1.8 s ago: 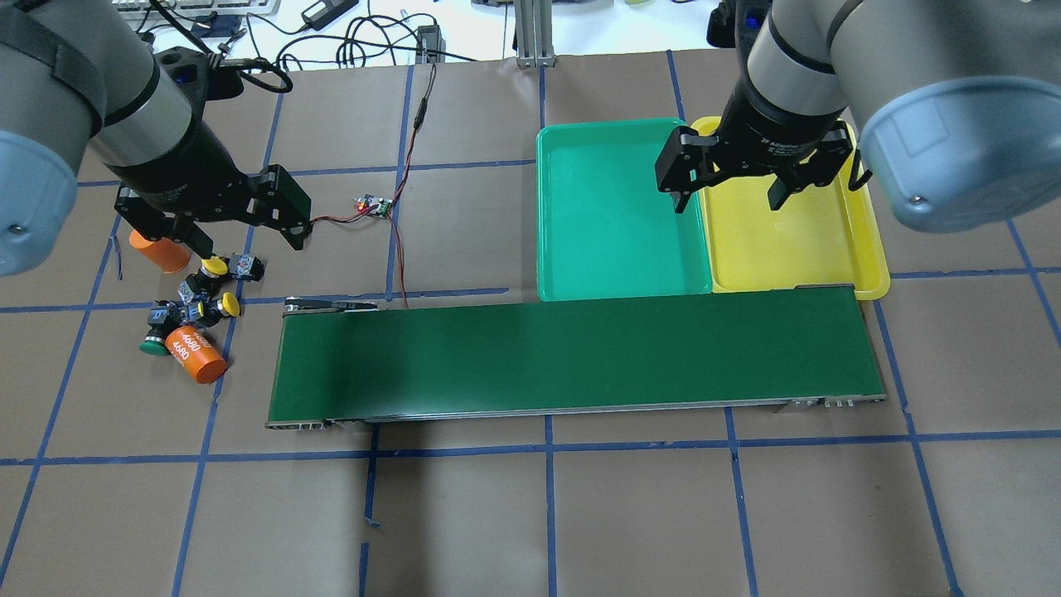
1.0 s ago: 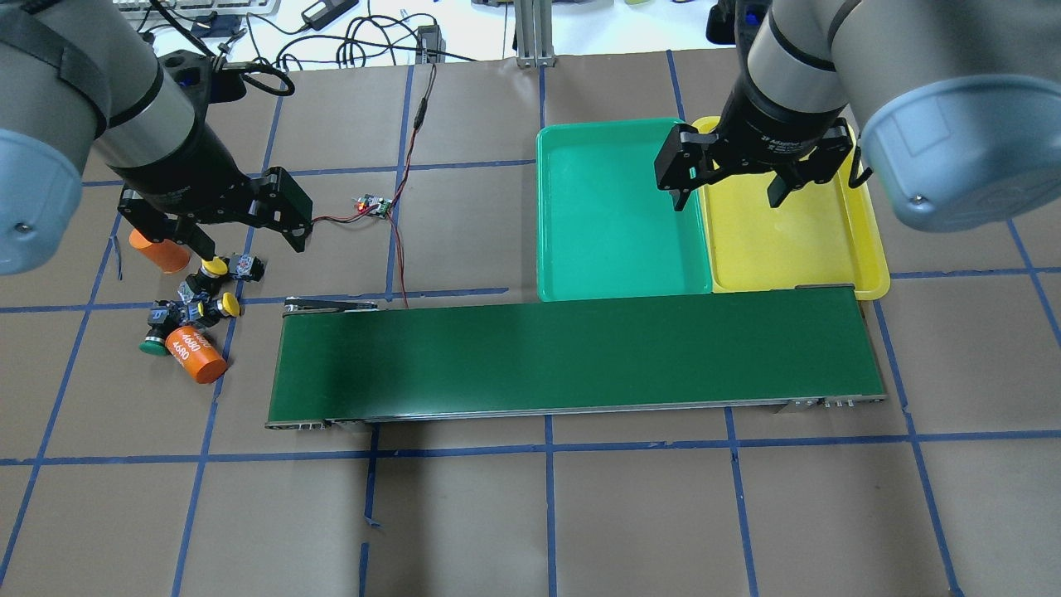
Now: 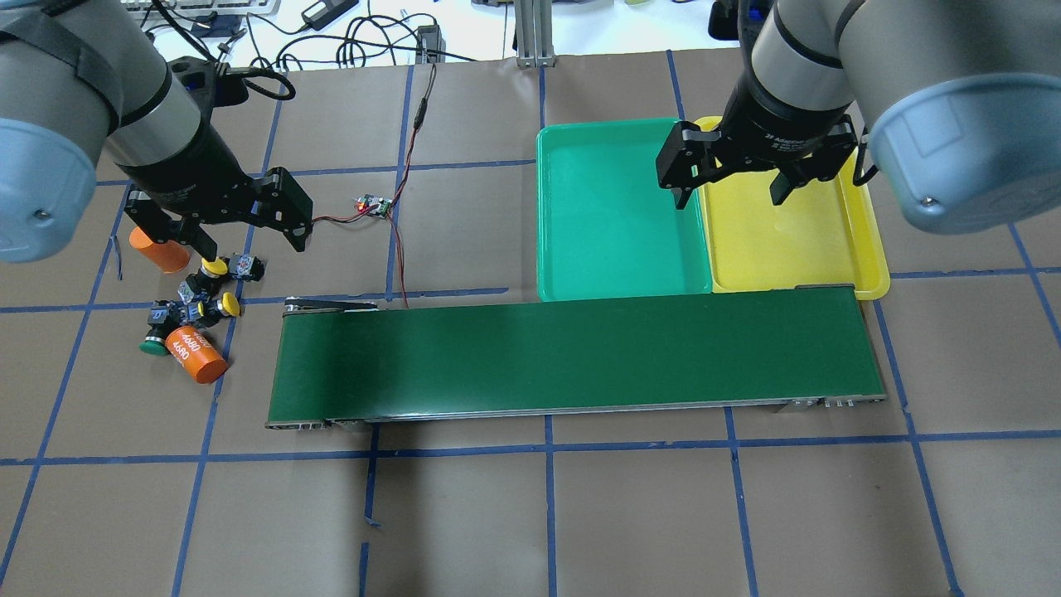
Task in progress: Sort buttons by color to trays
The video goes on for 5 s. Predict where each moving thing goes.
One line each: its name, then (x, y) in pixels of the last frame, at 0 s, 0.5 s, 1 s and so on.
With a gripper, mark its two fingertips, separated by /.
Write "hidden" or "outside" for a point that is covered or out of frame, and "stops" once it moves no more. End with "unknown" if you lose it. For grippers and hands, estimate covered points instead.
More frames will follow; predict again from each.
robot's left gripper: (218, 255)/(299, 245) (219, 255)/(299, 246) (217, 254)/(300, 246) (220, 255)/(303, 248) (218, 254)/(300, 246) (211, 254)/(292, 244) (151, 231)/(226, 223) (103, 214)/(167, 213) (102, 206)/(159, 207) (132, 223)/(183, 223) (125, 235)/(175, 234)

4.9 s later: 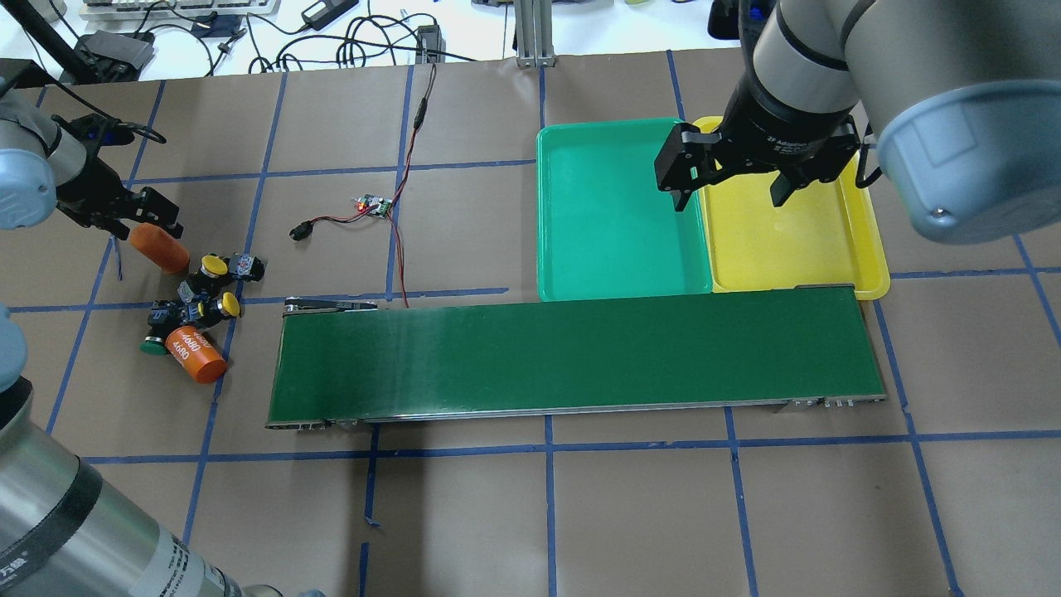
plain orange cylinder: (159, 247) (155, 242) (151, 237) (162, 219) (245, 268) (277, 298) (302, 325) (323, 339) (337, 338) (350, 337) (364, 337)
robot's left gripper: (125, 235)/(175, 233) (140, 239)/(167, 237) (137, 226)/(164, 224) (169, 207)/(201, 203) (244, 274)/(279, 270) (271, 312)/(306, 309) (290, 322)/(323, 319) (274, 321)/(333, 316) (211, 269)/(281, 264) (127, 293)/(189, 295) (160, 326)/(211, 341)

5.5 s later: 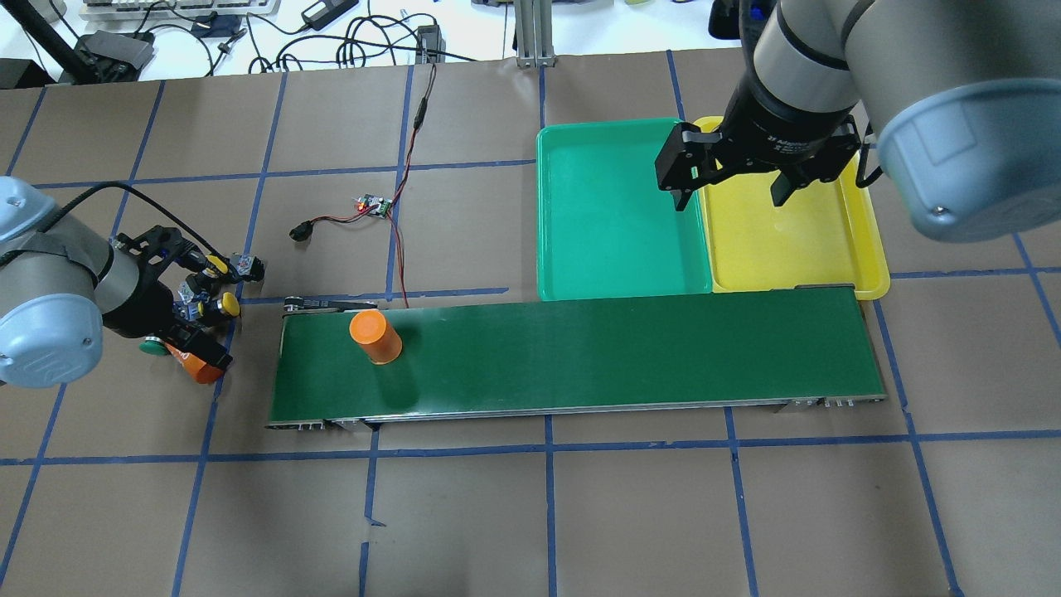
plain orange cylinder: (376, 337) (392, 335) (407, 335) (422, 334) (433, 333) (449, 333) (466, 332) (480, 332) (495, 331) (510, 330) (526, 329)
orange cylinder marked 4680: (196, 353) (196, 354) (196, 355) (184, 360) (174, 363) (173, 365) (175, 368) (165, 354) (159, 336) (161, 304) (225, 275)
robot's left gripper: (186, 339)/(227, 364) (168, 346)/(207, 373) (166, 347)/(204, 374) (165, 344)/(203, 371) (162, 339)/(201, 367) (166, 342)/(204, 369) (180, 353)/(201, 368) (162, 339)/(189, 349) (147, 323)/(180, 321) (141, 300)/(174, 285) (198, 279)/(224, 254)

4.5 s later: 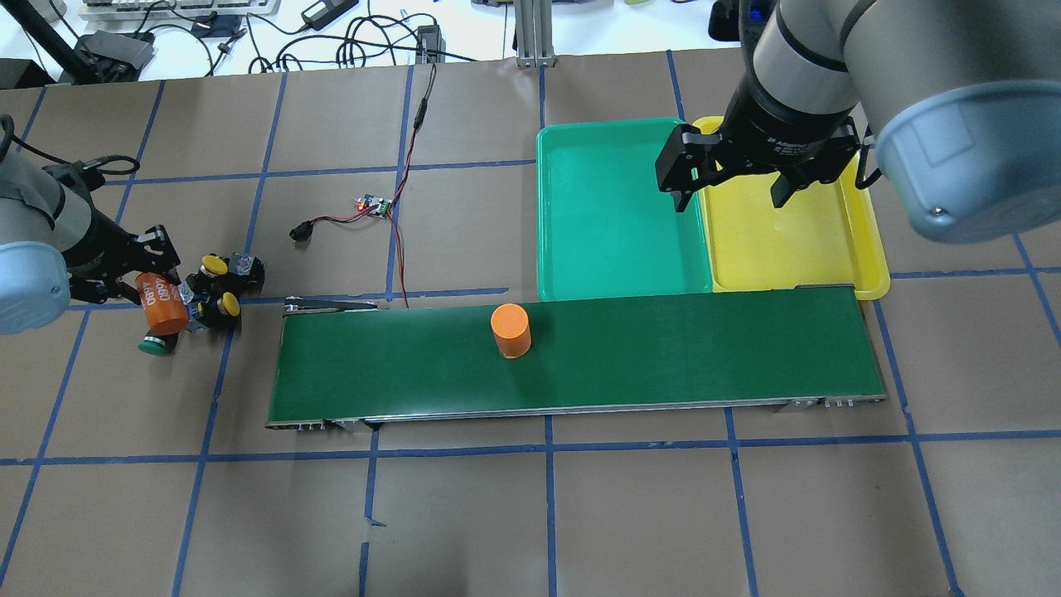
plain orange cylinder: (511, 330) (527, 328) (542, 328) (557, 328) (571, 327) (586, 327) (600, 326) (614, 325) (630, 325) (646, 324) (660, 323)
orange cylinder marked 4680: (161, 302) (230, 273) (311, 301) (324, 329) (338, 345) (351, 345) (364, 345) (376, 346) (391, 347) (406, 346) (420, 345)
robot's left gripper: (143, 298)/(175, 281) (204, 278)/(229, 252) (289, 311)/(308, 281) (301, 350)/(319, 319) (283, 348)/(320, 292) (180, 282)/(242, 239) (95, 310)/(163, 290) (97, 323)/(160, 318) (110, 323)/(163, 334) (120, 325)/(165, 342) (141, 334)/(174, 346)

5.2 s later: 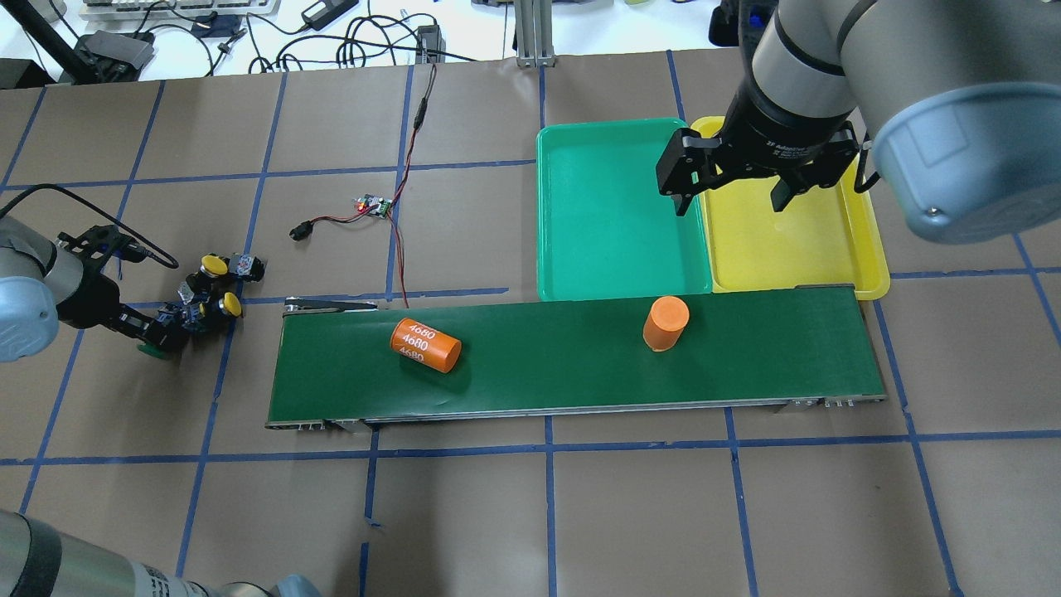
plain orange cylinder: (666, 323) (680, 322) (694, 322) (709, 321) (724, 320) (737, 319) (751, 318) (765, 318) (778, 317) (791, 315) (806, 315)
orange cylinder marked 4680: (426, 345) (438, 345) (452, 343) (466, 343) (480, 343) (493, 343) (505, 346) (518, 347) (531, 345) (543, 343) (556, 343)
green push button: (162, 330) (154, 313) (178, 302) (249, 321) (298, 343) (311, 355) (325, 356) (339, 356) (352, 355) (364, 353) (377, 353)
robot's left gripper: (152, 338)/(170, 345) (140, 325)/(157, 330) (175, 313)/(196, 315) (262, 341)/(283, 341) (289, 355)/(310, 354) (265, 349)/(319, 348) (209, 279)/(271, 279) (157, 245)/(207, 259) (174, 251)/(209, 272) (193, 264)/(218, 279) (193, 264)/(208, 272)

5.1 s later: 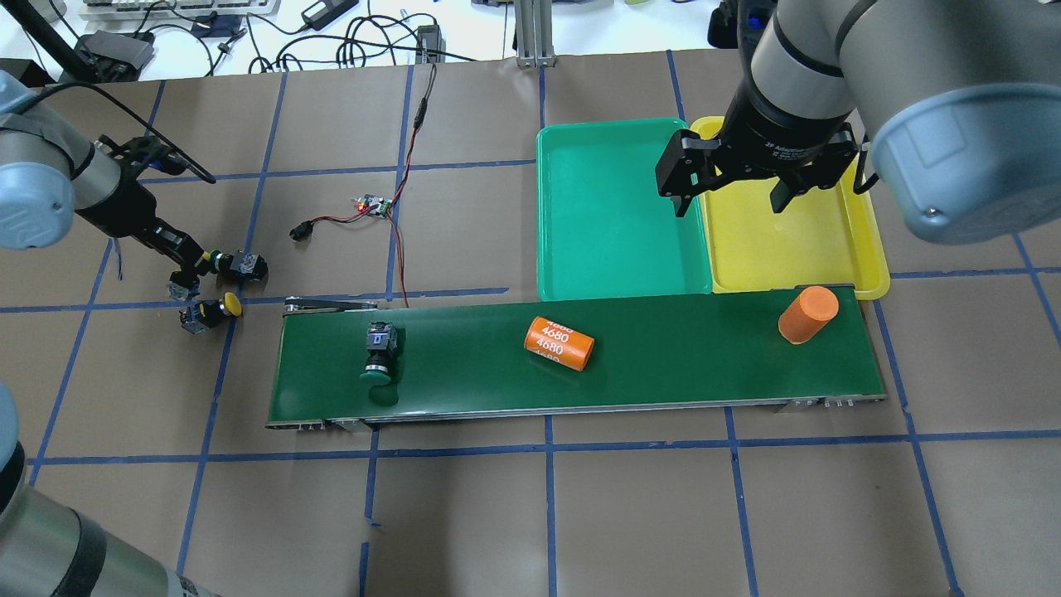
plain orange cylinder: (809, 315) (823, 314) (837, 312) (852, 312) (869, 310) (888, 318) (890, 337) stops
orange cylinder marked 4680: (559, 343) (573, 343) (587, 342) (600, 342) (615, 341) (628, 340) (643, 340) (656, 340) (673, 338) (686, 338) (690, 338)
green push button: (380, 353) (393, 353) (406, 352) (419, 352) (435, 351) (448, 350) (462, 350) (473, 350) (490, 348) (502, 348) (507, 348)
yellow push button: (189, 275) (223, 304) (257, 333) (293, 347) (308, 345) (323, 343) (336, 343) (347, 343) (364, 342) (376, 342) (381, 342)
robot's left gripper: (190, 264)/(206, 271) (184, 273)/(207, 271) (242, 320)/(267, 314) (287, 341)/(313, 333) (287, 343)/(330, 332) (248, 297)/(309, 281) (214, 252)/(271, 233) (217, 241)/(270, 223) (207, 262)/(258, 239) (214, 271)/(263, 247) (227, 270)/(256, 256)

